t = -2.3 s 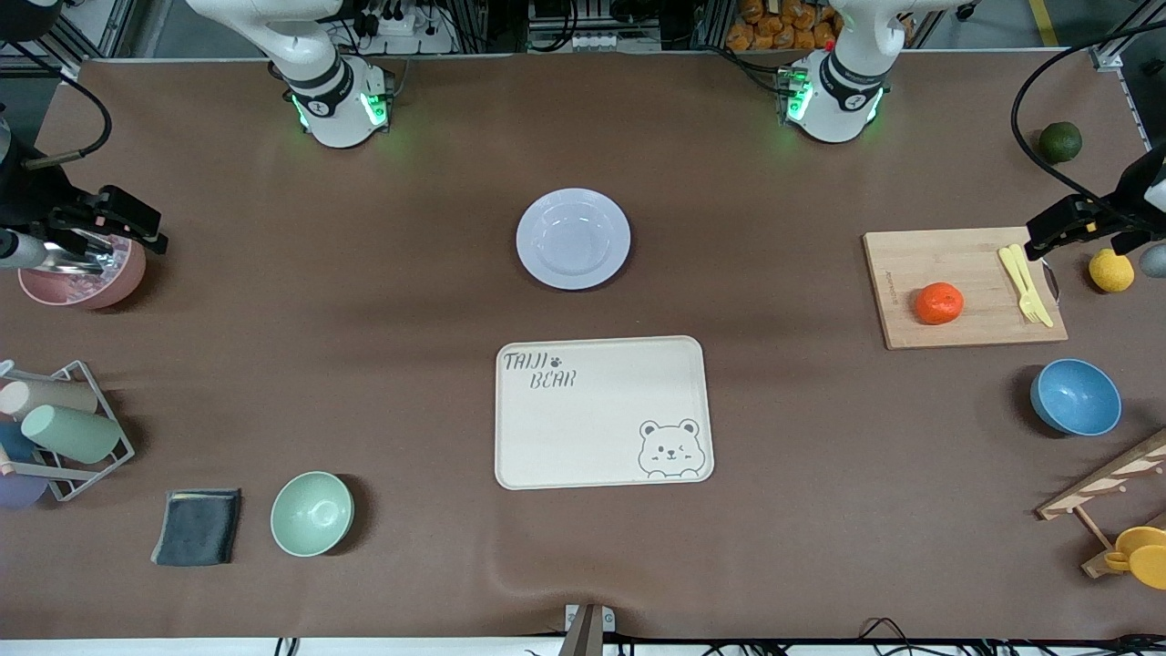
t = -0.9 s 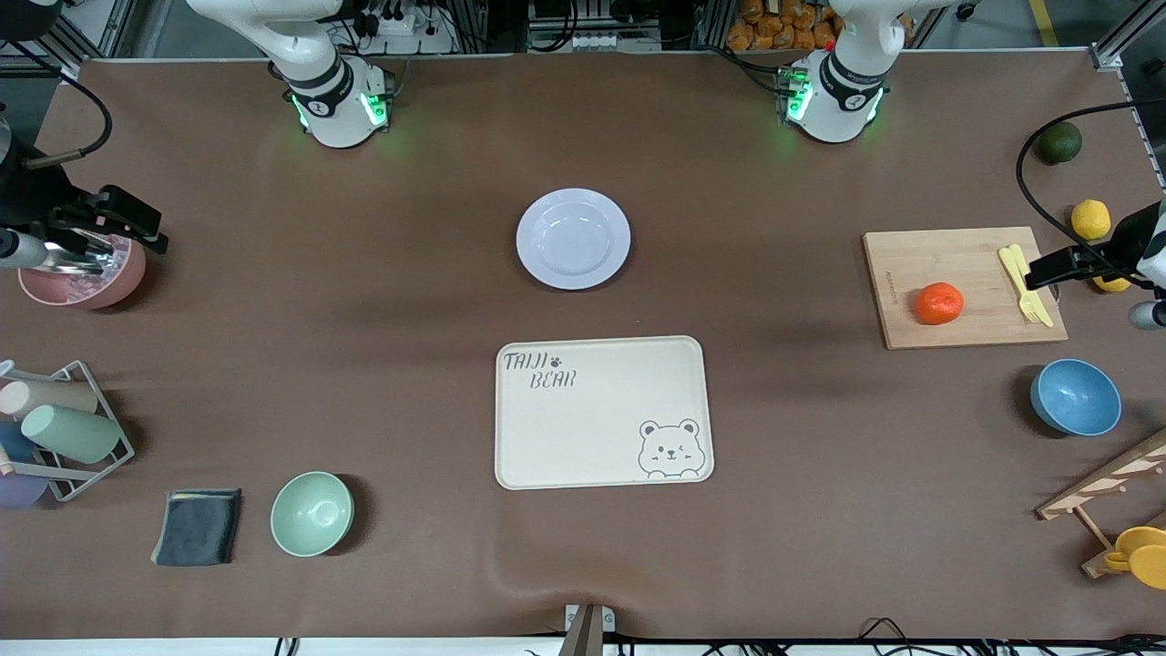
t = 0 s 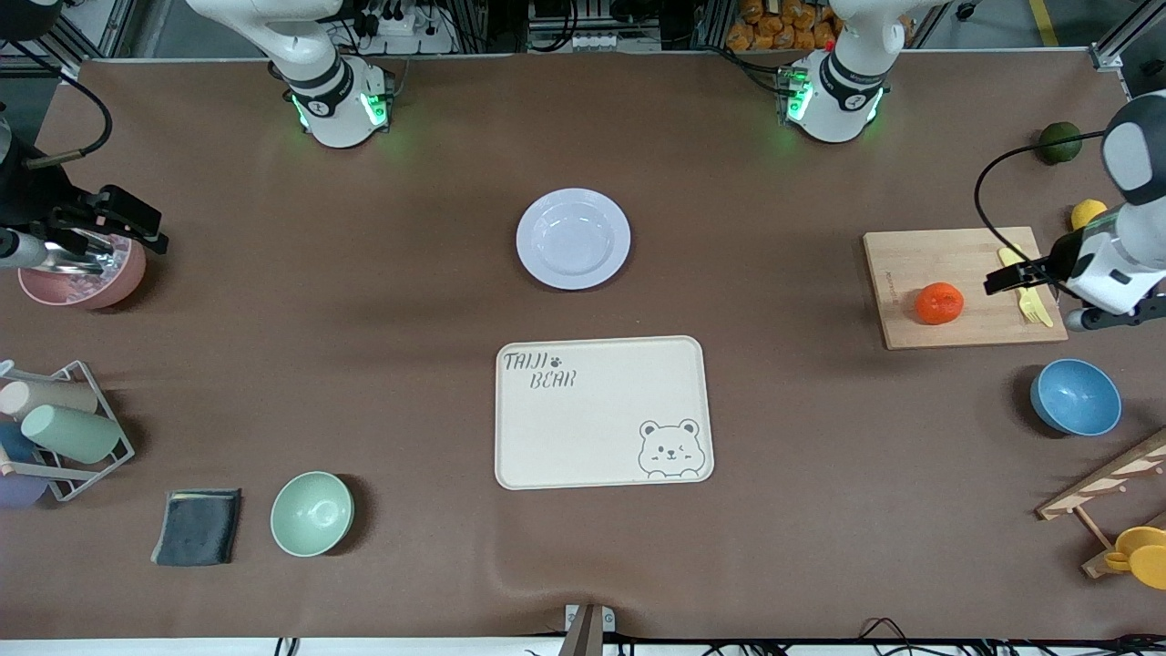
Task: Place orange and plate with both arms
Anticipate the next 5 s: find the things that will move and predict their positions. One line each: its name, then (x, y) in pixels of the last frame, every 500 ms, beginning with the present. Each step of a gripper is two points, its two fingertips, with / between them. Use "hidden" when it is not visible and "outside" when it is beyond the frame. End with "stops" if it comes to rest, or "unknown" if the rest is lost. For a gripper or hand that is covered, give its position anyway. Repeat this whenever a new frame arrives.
orange: (938, 302) (938, 302) (938, 302) (938, 302) (938, 302) (938, 303) (936, 304) (933, 306) (838, 288) (728, 268) (632, 245)
robot's left gripper: (991, 289)/(1047, 278) (960, 299)/(1012, 291) (947, 310)/(996, 302) (943, 313)/(991, 304) (938, 316)/(984, 306) (929, 313)/(974, 303) (920, 311)/(964, 301) (921, 312)/(953, 305) (860, 319)/(896, 318) (723, 292)/(760, 288) (613, 261)/(647, 250)
robot's right gripper: (88, 248)/(162, 247) (88, 248)/(162, 247) (88, 248)/(162, 247) (88, 248)/(162, 247) (88, 248)/(162, 247) (92, 248)/(165, 246) (122, 250)/(194, 246) (130, 254)/(201, 249) stops

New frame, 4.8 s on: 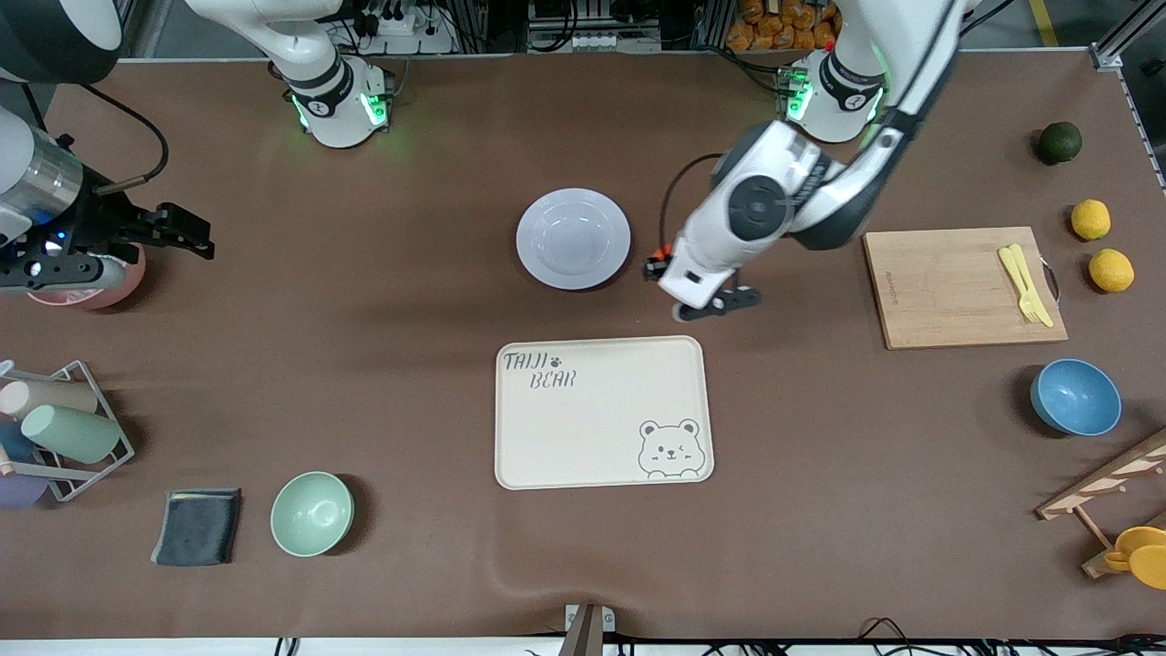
orange: (670, 257) (599, 235) hidden hidden hidden (570, 248) stops
robot's left gripper: (659, 276)/(694, 268) (585, 246)/(616, 231) (560, 254)/(588, 236) (553, 265)/(591, 240) (607, 283)/(652, 253) (720, 327)/(778, 305) (868, 335)/(935, 321) (907, 319)/(978, 304) (912, 302)/(985, 291) (979, 275)/(1054, 265) (979, 249)/(1055, 240)
robot's right gripper: (139, 256)/(209, 252) (139, 257)/(208, 253) (139, 257)/(208, 253) (139, 257)/(208, 253) (176, 255)/(238, 249) (273, 249)/(317, 244) (344, 238)/(381, 236) (381, 232)/(417, 231) (453, 237)/(486, 242) (490, 230)/(522, 237) (501, 231)/(531, 237)

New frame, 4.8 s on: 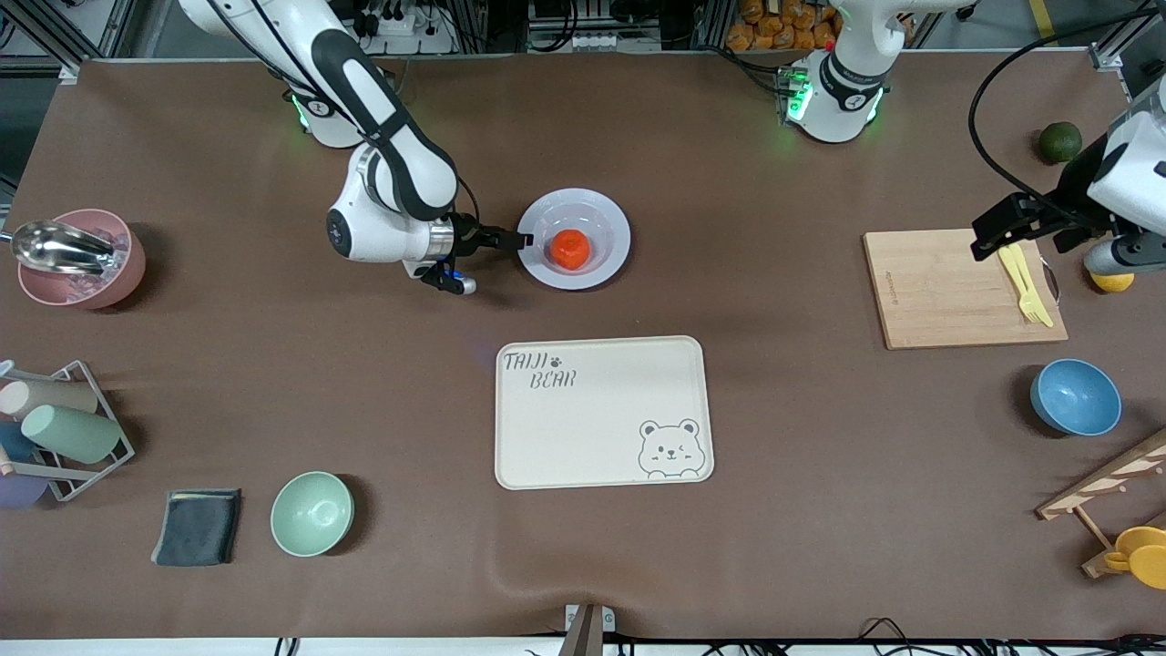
orange: (570, 248) (570, 248) (574, 252) (578, 257) (592, 269) (605, 280) (619, 306) (637, 367) (649, 407) (655, 422) (651, 421)
white plate: (572, 239) (572, 239) (577, 240) (583, 243) (591, 252) (599, 261) (610, 286) (631, 347) (642, 390) (641, 410) (636, 415)
robot's left gripper: (978, 255)/(1054, 246) (978, 253)/(1052, 244) (984, 258)/(1056, 247) (985, 258)/(1056, 247) (988, 260)/(1058, 248) (984, 261)/(1053, 249) (980, 264)/(1049, 252) (977, 264)/(1046, 253) (971, 267)/(1039, 256) (966, 272)/(1033, 261) (964, 274)/(1031, 263)
robot's right gripper: (499, 231)/(530, 239) (505, 231)/(532, 236) (520, 229)/(543, 234) (540, 232)/(545, 233) (550, 239)/(552, 240) (557, 252)/(559, 252) (567, 272)/(569, 272) (581, 333)/(583, 333) (603, 373)/(605, 373) (590, 394)/(600, 394) (537, 426)/(560, 422)

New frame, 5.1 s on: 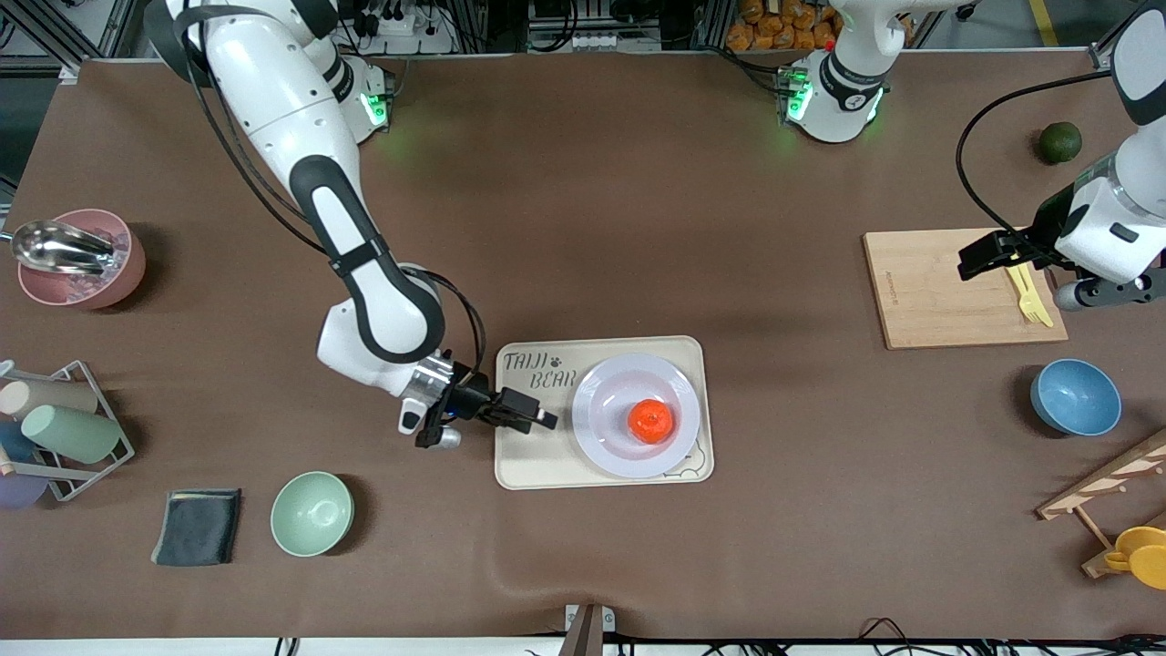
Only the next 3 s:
robot's left gripper: (964, 275)/(1031, 264) (964, 281)/(1031, 270) (961, 280)/(1028, 270) (960, 280)/(1027, 270) (974, 262)/(1045, 254) (981, 237)/(1055, 230) (999, 217)/(1079, 213)
robot's right gripper: (530, 429)/(554, 424) (460, 428)/(494, 419) (364, 402)/(408, 387) (197, 333)/(254, 316) (102, 255)/(169, 246) (67, 235)/(140, 228) (70, 238)/(143, 231)

